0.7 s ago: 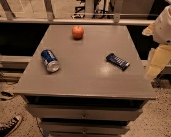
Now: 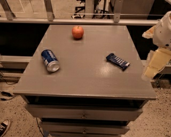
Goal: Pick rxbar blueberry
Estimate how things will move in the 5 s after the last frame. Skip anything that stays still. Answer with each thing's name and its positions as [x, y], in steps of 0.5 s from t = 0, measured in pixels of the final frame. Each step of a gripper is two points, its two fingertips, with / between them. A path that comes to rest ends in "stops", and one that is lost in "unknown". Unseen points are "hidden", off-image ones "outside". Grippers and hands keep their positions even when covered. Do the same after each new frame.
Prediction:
blue rxbar snack bar: [118, 62] [118, 62] [118, 62] [118, 62] [118, 62] [117, 62] [116, 63] [117, 61] [119, 58] [120, 59] [120, 62]
robot gripper: [145, 78]/[143, 35] [136, 77]/[139, 41] [128, 76]/[135, 47] [124, 75]/[131, 48] [120, 72]/[126, 52] [118, 69]/[122, 57] [118, 67]/[120, 59] [119, 63]/[120, 58] [122, 56]/[122, 53] [124, 48]/[124, 46] [125, 43]/[125, 41]

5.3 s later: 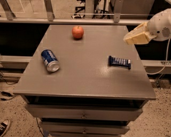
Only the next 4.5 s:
blue rxbar snack bar: [120, 62] [120, 62] [120, 62] [120, 62] [120, 62] [120, 62] [119, 64] [119, 65] [119, 61] [120, 52]
robot gripper: [125, 40]/[125, 38] [124, 45]/[124, 43] [123, 58]/[126, 43] [120, 70]/[128, 42] [119, 75]/[126, 47] [116, 77]/[123, 53] [115, 72]/[119, 57] [115, 66]/[117, 59] [116, 58]/[117, 55] [117, 50]/[118, 47]

